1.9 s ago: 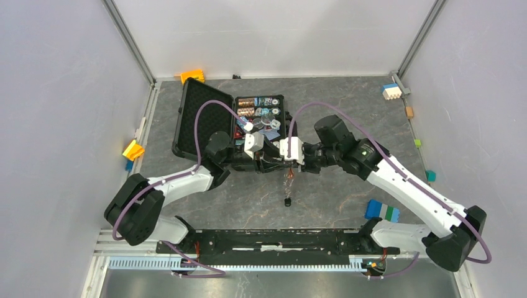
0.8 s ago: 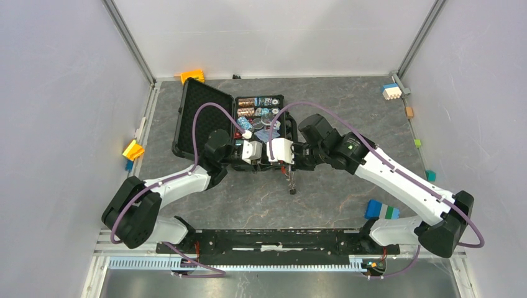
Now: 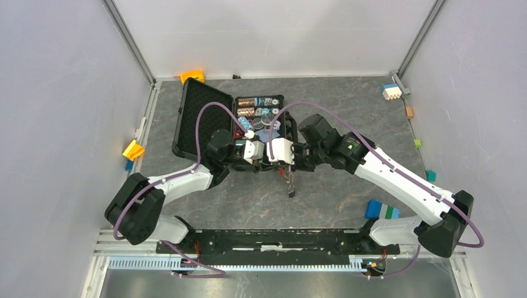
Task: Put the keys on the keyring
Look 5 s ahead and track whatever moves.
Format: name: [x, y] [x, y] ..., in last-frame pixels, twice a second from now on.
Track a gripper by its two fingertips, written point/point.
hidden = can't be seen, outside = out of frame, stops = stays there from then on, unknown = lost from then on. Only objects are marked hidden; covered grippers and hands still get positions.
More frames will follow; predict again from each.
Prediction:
key with red tag: hidden hidden hidden hidden [289, 168] [290, 168] [292, 167] [294, 164] [295, 163] [296, 161] [295, 156]
robot's right gripper: [290, 164]/[290, 164] [291, 164]/[291, 164] [295, 167]/[295, 159] [294, 175]/[293, 162] [290, 170]/[290, 165] [290, 166]/[290, 165] [295, 163]/[295, 163] [297, 163]/[297, 163] [296, 160]/[296, 160] [297, 158]/[297, 158] [298, 148]/[298, 148]

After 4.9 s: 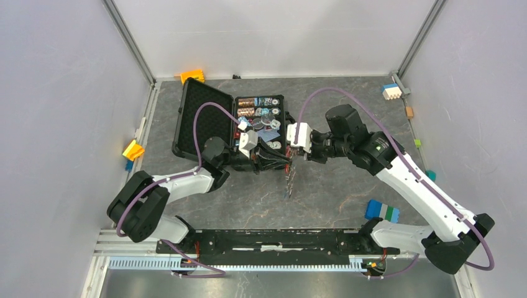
metal keyring with red handle: [290, 165] [293, 154] [303, 164] [327, 171] [334, 171] stops
key with red tag: [295, 156] hidden hidden hidden hidden hidden [366, 175] stops
robot's left gripper: [289, 159]/[289, 160] [273, 134]/[275, 152] [269, 130]/[272, 148] [269, 132]/[271, 151] [269, 133]/[271, 151] [267, 132]/[270, 153] [251, 115]/[262, 136] [214, 126]/[234, 140] [191, 125]/[215, 133] [180, 132]/[206, 139] [175, 136]/[202, 142]
robot's right gripper: [298, 151]/[298, 151] [304, 141]/[304, 141] [327, 149]/[327, 149] [352, 162]/[352, 162] [364, 173]/[364, 173] [366, 180]/[367, 171] [363, 157]/[372, 135] [349, 128]/[368, 110] [357, 133]/[383, 123] [359, 140]/[387, 131] [350, 147]/[377, 136]

